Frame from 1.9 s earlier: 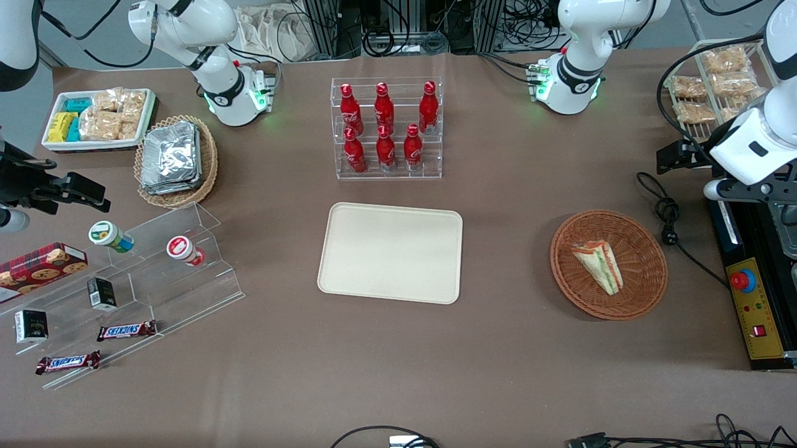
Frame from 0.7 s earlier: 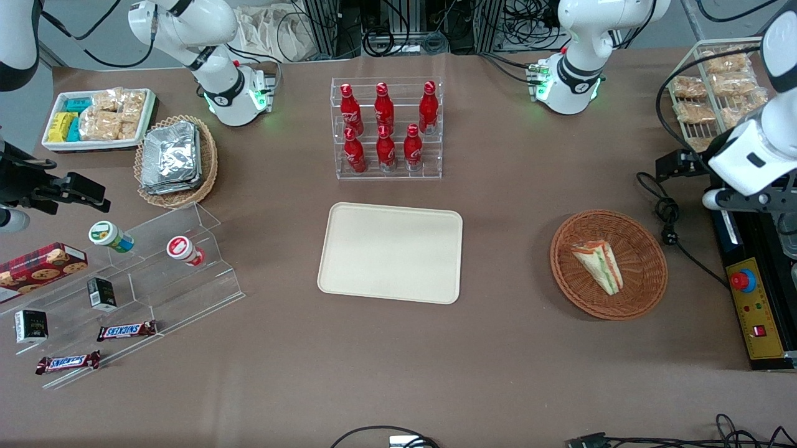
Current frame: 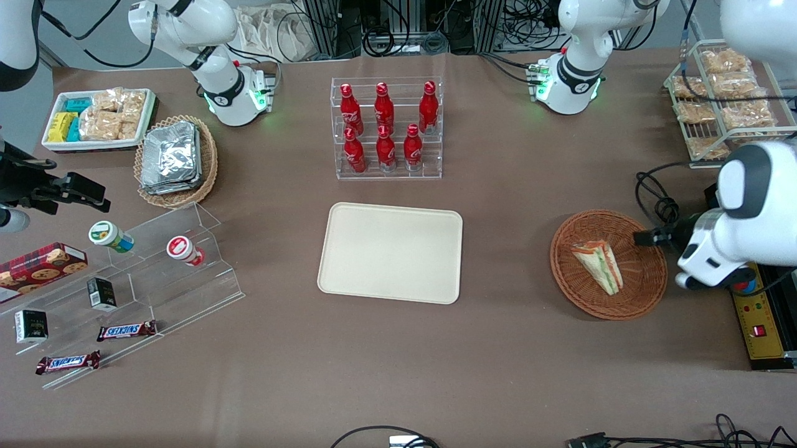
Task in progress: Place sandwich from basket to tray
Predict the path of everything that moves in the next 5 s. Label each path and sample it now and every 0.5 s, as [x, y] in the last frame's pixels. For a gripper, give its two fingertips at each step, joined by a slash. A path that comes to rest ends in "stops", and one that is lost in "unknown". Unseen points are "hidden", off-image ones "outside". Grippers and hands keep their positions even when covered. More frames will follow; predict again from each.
wrapped triangular sandwich: [599, 265] [599, 265] [599, 265] [599, 265] [594, 264] [596, 246] [543, 236] hidden hidden hidden hidden
gripper: [636, 236]/[674, 229] [599, 257]/[633, 244] [593, 266]/[625, 254] [586, 269]/[616, 257] [591, 264]/[602, 260] [595, 247]/[601, 247] [536, 234]/[542, 236] [471, 231]/[477, 232] [442, 239]/[448, 240] [441, 239]/[448, 240] [431, 241]/[461, 242]

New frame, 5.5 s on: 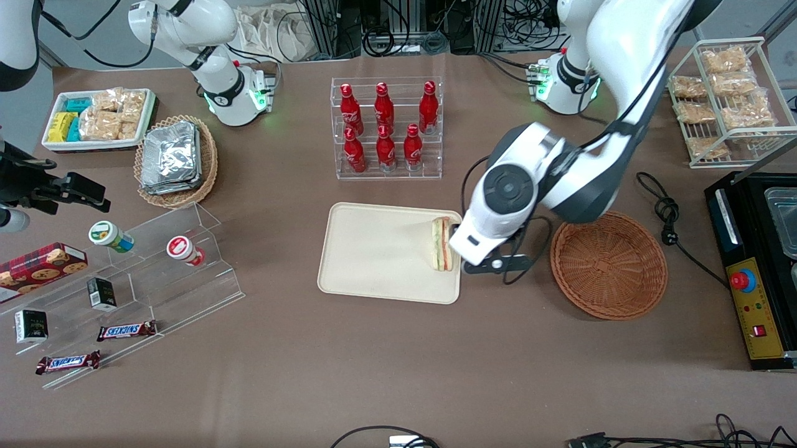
gripper: [465, 240]/[504, 237] [551, 207]/[599, 202] [625, 182]/[679, 183] [633, 173]/[687, 174] [636, 170]/[690, 170] [655, 171]/[708, 175] [648, 167]/[700, 171] [649, 170]/[701, 175] [651, 172]/[702, 177] stops

